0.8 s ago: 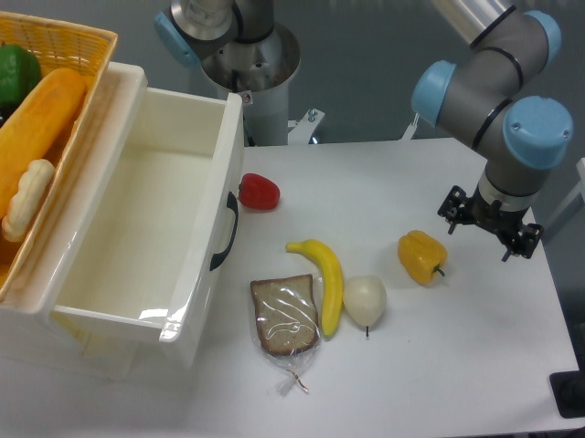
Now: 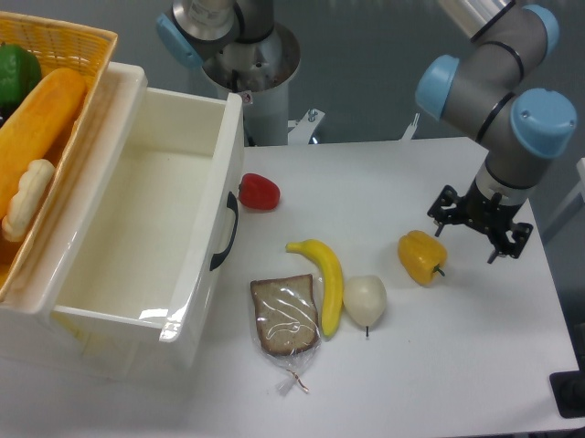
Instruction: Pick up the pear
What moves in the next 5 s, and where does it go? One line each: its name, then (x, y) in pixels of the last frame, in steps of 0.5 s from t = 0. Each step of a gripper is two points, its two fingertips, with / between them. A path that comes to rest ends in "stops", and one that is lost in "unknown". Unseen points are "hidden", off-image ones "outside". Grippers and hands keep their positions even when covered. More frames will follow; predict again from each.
pale pear: (365, 300) (365, 300) (365, 300) (365, 300) (365, 300) (365, 300) (366, 301) (367, 302) (377, 305) (410, 296) (441, 278)
gripper: (487, 261)/(439, 237) (468, 252)/(418, 236) (439, 270)/(390, 261) (418, 280)/(369, 275) (399, 292)/(352, 289) (392, 297)/(346, 293) (390, 298)/(344, 294) (382, 300)/(354, 298) (380, 302)/(369, 301) (412, 295)/(406, 294) (448, 275)/(442, 273)

